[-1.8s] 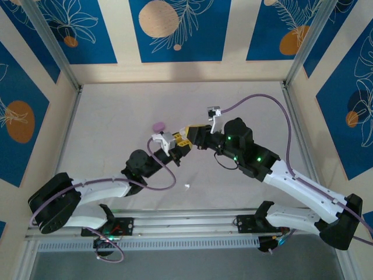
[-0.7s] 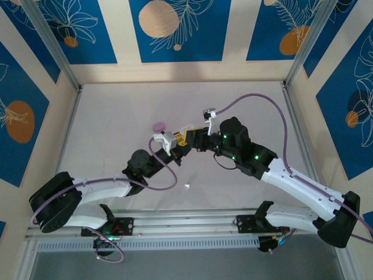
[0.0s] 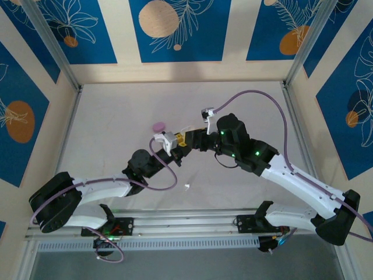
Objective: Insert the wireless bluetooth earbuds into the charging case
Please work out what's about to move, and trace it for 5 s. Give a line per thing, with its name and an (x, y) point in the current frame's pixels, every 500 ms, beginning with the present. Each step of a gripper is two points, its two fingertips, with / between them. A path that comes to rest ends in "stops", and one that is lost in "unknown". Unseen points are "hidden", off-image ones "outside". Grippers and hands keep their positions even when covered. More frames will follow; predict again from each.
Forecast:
white charging case: (188, 133) (178, 130) (164, 129) (153, 130) (151, 131) stops
robot's left gripper: (190, 135)/(193, 138) (184, 133)/(187, 136) (163, 130)/(167, 133) (153, 132)/(157, 134) (152, 134)/(156, 136) stops
robot's right gripper: (185, 134)/(192, 133) (193, 134)/(202, 132) (207, 156)/(215, 158) (189, 184)/(198, 186) (181, 182)/(189, 183) (177, 183)/(185, 182) (180, 185)/(189, 183) (181, 186)/(189, 184) (184, 186)/(190, 184) (189, 185)/(194, 181) (188, 181)/(198, 179)

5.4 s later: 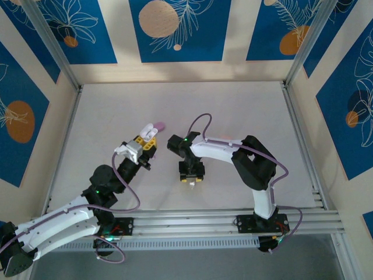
white charging case: (149, 132) (150, 133) (151, 133) (152, 133) (153, 134) (162, 137) (176, 140) (182, 140) stops
white earbud: (192, 184) (193, 184) (193, 184) (193, 184) (193, 183) hidden hidden (188, 135) (186, 136) (184, 138) (182, 140)
robot's left gripper: (150, 135)/(154, 137) (151, 135)/(154, 137) (152, 135)/(156, 138) (153, 136)/(157, 138) (153, 136)/(157, 138) (160, 138)/(164, 141) (179, 142)/(181, 145) (184, 142)/(187, 145) stops
robot's right gripper: (187, 180)/(197, 180) (190, 183)/(197, 183) (189, 183)/(197, 183) (191, 183)/(197, 183) (191, 183)/(196, 183) (195, 162)/(200, 162) (200, 134)/(205, 133) (189, 132)/(194, 130) (187, 136)/(192, 133) (185, 139)/(190, 135) (185, 140)/(192, 135)

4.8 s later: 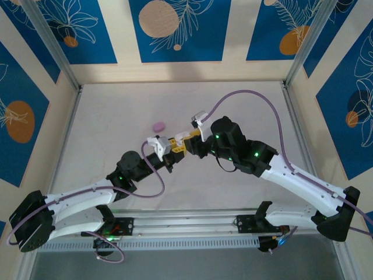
white charging case: (182, 138) (182, 138) (185, 141) (187, 144) (188, 147) (187, 148) (191, 142) (202, 145) (209, 146) stops
white earbud: (183, 140) (181, 141) (182, 144) (184, 147) (185, 150) hidden hidden hidden hidden hidden hidden
robot's left gripper: (184, 141)/(187, 145) (184, 140)/(186, 144) (184, 141)/(187, 144) (188, 147)/(190, 151) (188, 149)/(190, 153) (188, 148)/(190, 152) (189, 143)/(192, 146) (202, 146)/(205, 148) (211, 145)/(214, 145) (206, 146)/(213, 146) (187, 127)/(198, 130)
robot's right gripper: (185, 140)/(191, 135) (186, 140)/(195, 135) (193, 133)/(202, 129) (192, 128)/(200, 130) (188, 137)/(195, 138) (190, 140)/(196, 141) (206, 136)/(215, 139) (231, 143)/(238, 151) stops

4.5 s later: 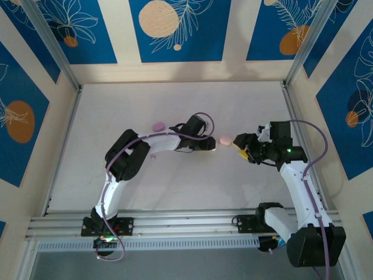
purple charging case: (159, 127) hidden hidden hidden hidden hidden hidden (189, 145) (188, 145) (189, 143) (190, 140)
robot's left gripper: (205, 146)/(213, 146) (186, 126)/(197, 129) (155, 122)/(166, 130) (155, 122)/(164, 130) (156, 126)/(163, 133) (158, 130)/(162, 134) (179, 133)/(181, 140) (187, 142)/(189, 150) (188, 144)/(189, 152) (187, 144)/(188, 152) (183, 136)/(189, 151)
robot's right gripper: (233, 143)/(239, 151) (232, 142)/(238, 150) (226, 140)/(232, 148) (220, 142)/(227, 150) (218, 141)/(226, 149) (218, 141)/(226, 150) (218, 140)/(223, 146) (198, 141)/(204, 144) (188, 143)/(194, 146) (188, 145)/(191, 146) (192, 136)/(193, 139)

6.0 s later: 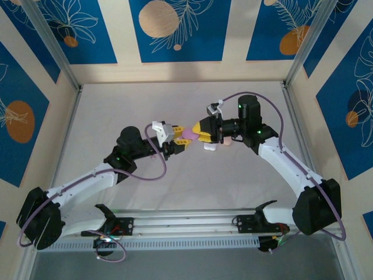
robot's right gripper: (193, 130)/(194, 135) (194, 136)/(196, 140) (192, 139)/(193, 141) (194, 132)/(194, 135) (190, 131)/(190, 135) (190, 131)/(190, 134) (190, 131)/(190, 134) (190, 131)/(190, 135) (191, 132)/(191, 135) (201, 130)/(206, 130) (196, 142)/(205, 138)

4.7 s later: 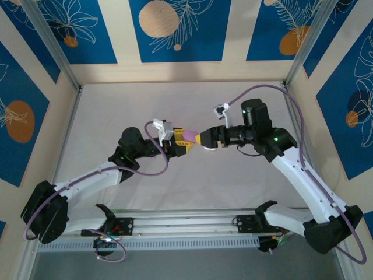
purple charging case: (191, 136) (191, 136) (191, 136) (192, 136) (191, 137) (181, 132) (166, 130) (163, 132) stops
purple earbud: hidden hidden hidden hidden hidden hidden (180, 138) (180, 138) (180, 138) (181, 141) (185, 153)
robot's left gripper: (191, 136)/(193, 142) (192, 137)/(193, 143) (192, 137)/(193, 143) (192, 137)/(194, 143) (193, 140)/(194, 146) (181, 134)/(184, 140) (166, 132)/(170, 138) (161, 134)/(166, 140) stops
robot's right gripper: (197, 139)/(205, 136) (196, 143)/(204, 138) (196, 143)/(204, 138) (196, 138)/(205, 134) (196, 133)/(206, 130) (211, 119)/(218, 120) (189, 133)/(195, 136) (179, 135)/(185, 137) (179, 138)/(185, 140) (180, 139)/(184, 140) (188, 158)/(192, 158)

